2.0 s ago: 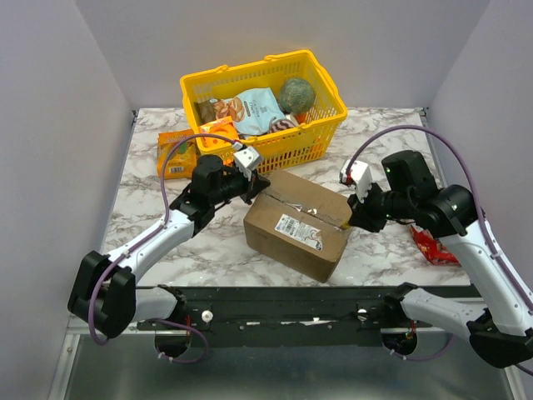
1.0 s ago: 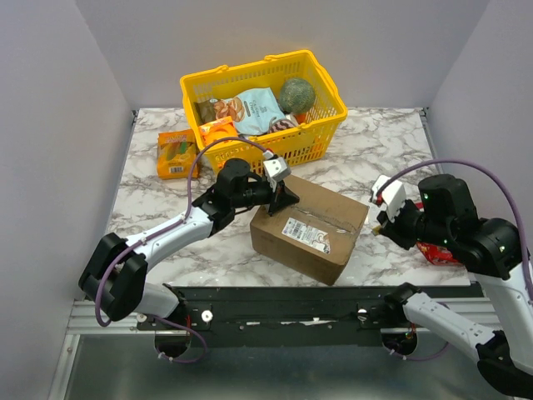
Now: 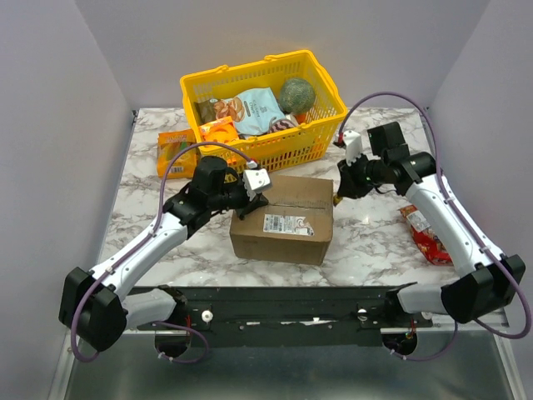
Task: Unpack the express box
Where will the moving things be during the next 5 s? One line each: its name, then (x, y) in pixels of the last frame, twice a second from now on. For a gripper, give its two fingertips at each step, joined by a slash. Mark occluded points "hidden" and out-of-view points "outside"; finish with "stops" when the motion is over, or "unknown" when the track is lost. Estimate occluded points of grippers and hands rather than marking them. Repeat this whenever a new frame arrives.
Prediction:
yellow utility knife: (342, 194) (356, 177) (362, 173) (355, 175) (347, 177) (348, 185) (349, 192) (352, 203) (356, 217) (359, 210) (349, 188)
robot's left gripper: (269, 203)/(269, 203) (276, 201)/(276, 201) (306, 179)/(306, 179) (309, 184)/(309, 184) (309, 184)/(309, 184) (309, 184)/(309, 184) (310, 185)/(310, 185) (310, 184)/(310, 184) (310, 181)/(310, 181) (314, 162)/(316, 168) (226, 188)/(226, 188)
robot's right gripper: (339, 192)/(341, 190) (350, 176)/(353, 175) (367, 169)/(371, 168) (357, 174)/(361, 174) (349, 175)/(352, 175) (346, 183)/(350, 182) (350, 190)/(353, 190) (350, 199)/(354, 198) (356, 218)/(359, 217) (360, 206)/(363, 205) (347, 183)/(351, 181)

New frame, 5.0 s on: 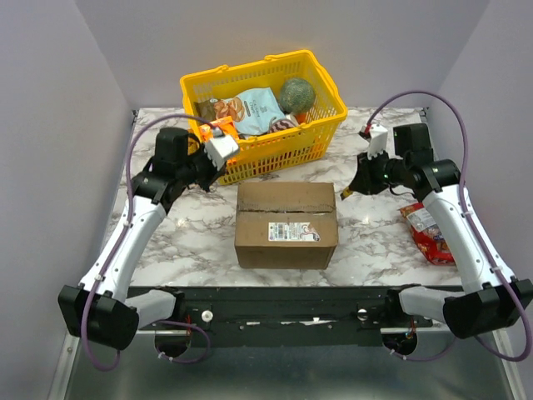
brown cardboard box: (286, 225) (294, 217) (292, 207) (298, 211) (294, 213) (283, 213) (272, 213) (270, 213) (263, 219) stops
yellow utility knife: (351, 190) (321, 153) (361, 161) (352, 184) (347, 193) (345, 199) (344, 205) (333, 205) (322, 193) (352, 151) (347, 162)
robot's left gripper: (227, 172)/(227, 172) (251, 245)/(251, 245) (235, 221)/(235, 221) (245, 201)/(245, 201) (263, 230)/(263, 230) (251, 233)/(251, 233) (216, 168)/(216, 168) (215, 191)/(215, 191) (212, 217)/(212, 217) (212, 217)/(212, 217) (263, 167)/(263, 167)
robot's right gripper: (350, 186)/(354, 184) (320, 161)/(323, 159) (352, 146)/(356, 144) (354, 195)/(357, 193) (319, 174)/(322, 171) (299, 169)/(302, 166) (344, 194)/(348, 191) (333, 204)/(336, 202) (319, 190)/(322, 188) (355, 148)/(358, 148) (349, 156)/(350, 157)

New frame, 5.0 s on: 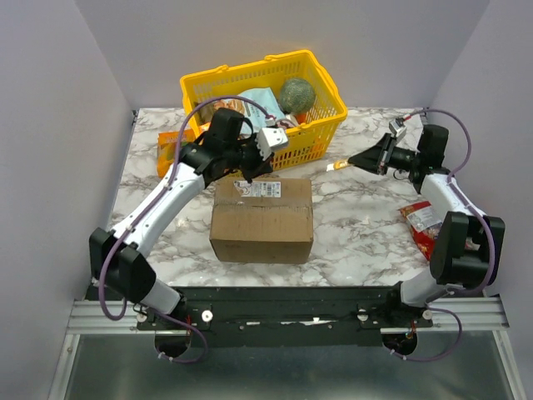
yellow utility knife: (346, 163) (345, 171) (338, 176) (335, 181) stops
robot's left gripper: (273, 170)/(273, 170) (279, 177)/(279, 177) (280, 176)/(280, 176) (277, 164)/(277, 164) (259, 207)/(259, 207) (246, 187)/(246, 187) (245, 194)/(245, 194) stops
robot's right gripper: (349, 160)/(349, 162) (345, 168)/(345, 170) (338, 173)/(339, 174) (338, 178)/(338, 179) stops

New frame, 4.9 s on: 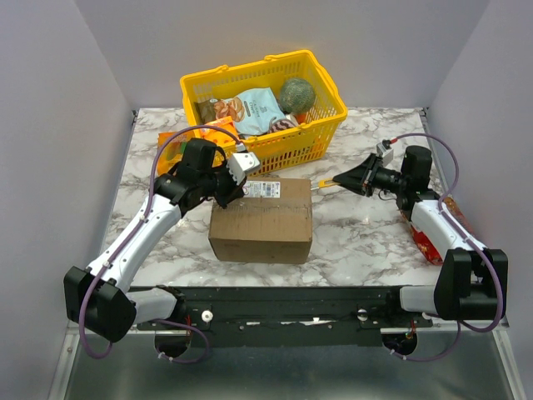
yellow utility knife: (334, 182) (334, 182) (332, 187) (334, 195) (334, 193) (332, 191) (329, 189) (328, 189) (328, 193) (330, 192) (333, 192)
robot's left gripper: (245, 194)/(245, 194) (245, 194)/(245, 194) (246, 193)/(246, 193) (251, 194)/(251, 194) (260, 179)/(260, 179) (275, 226)/(275, 236) (285, 224)/(285, 235) (292, 217)/(293, 225) (287, 213)/(288, 215) (290, 207)/(291, 208) (292, 202)/(292, 202)
robot's right gripper: (335, 178)/(336, 180) (335, 179)/(336, 181) (333, 184)/(333, 186) (334, 192)/(334, 195) (334, 188)/(334, 191) (333, 184)/(333, 187) (327, 186)/(327, 188) (327, 187)/(327, 189) (327, 192)/(328, 195) (330, 190)/(330, 192) (332, 189)/(332, 192)

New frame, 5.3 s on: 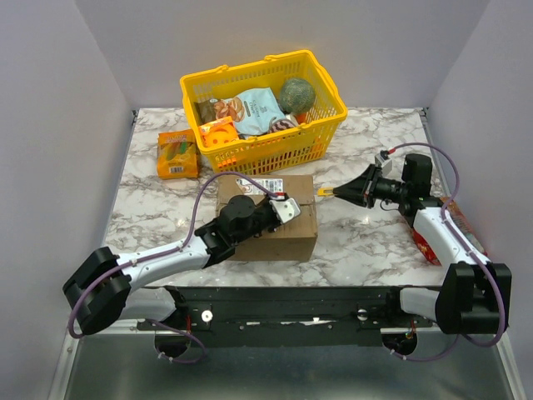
brown cardboard box: (267, 217) (262, 204) (264, 203) (264, 206) stops
yellow utility knife: (335, 193) (335, 195) (336, 197) (335, 197) (336, 199) (337, 200) (337, 203) (336, 207) (337, 206) (340, 201) (343, 197)
robot's left gripper: (293, 201)/(293, 201) (290, 194)/(290, 194) (286, 187)/(289, 193) (277, 204)/(282, 220) (282, 214)/(284, 233) (293, 216)/(296, 234) (294, 216)/(297, 232) (294, 215)/(298, 232) (295, 215)/(298, 232) (294, 214)/(298, 231) (299, 195)/(305, 215)
robot's right gripper: (334, 192)/(335, 194) (335, 197)/(335, 199) (334, 200)/(334, 203) (333, 200)/(334, 202) (333, 201)/(334, 203) (333, 200)/(333, 202) (332, 208)/(332, 210) (333, 211)/(333, 213) (330, 215)/(330, 218) (327, 230)/(327, 232) (339, 208)/(340, 207)

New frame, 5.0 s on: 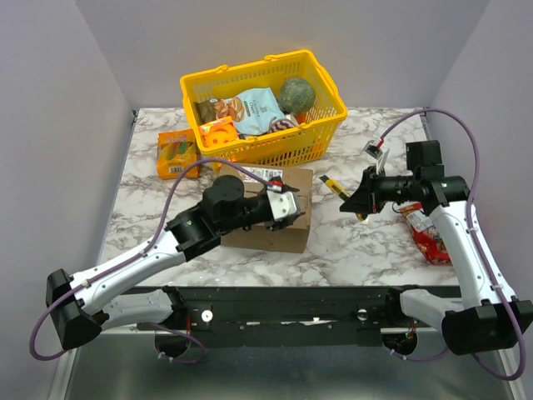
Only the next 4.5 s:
yellow utility knife: (343, 197) (346, 191) (341, 193) (338, 190) (339, 185) (344, 165) (350, 160) (354, 156) stops
robot's left gripper: (299, 190)/(305, 211) (305, 173)/(307, 187) (318, 180)/(319, 195) (328, 189)/(329, 199) (330, 190)/(330, 190) (334, 174)/(334, 174) (341, 173)/(341, 173) (343, 169)/(343, 169) stops
robot's right gripper: (341, 207)/(342, 206) (352, 192)/(353, 187) (349, 200)/(350, 195) (345, 200)/(345, 195) (344, 193)/(360, 163) (351, 162)/(359, 141) (352, 171)/(352, 154) (351, 168)/(352, 155) (349, 164)/(350, 156) (348, 160)/(349, 154)

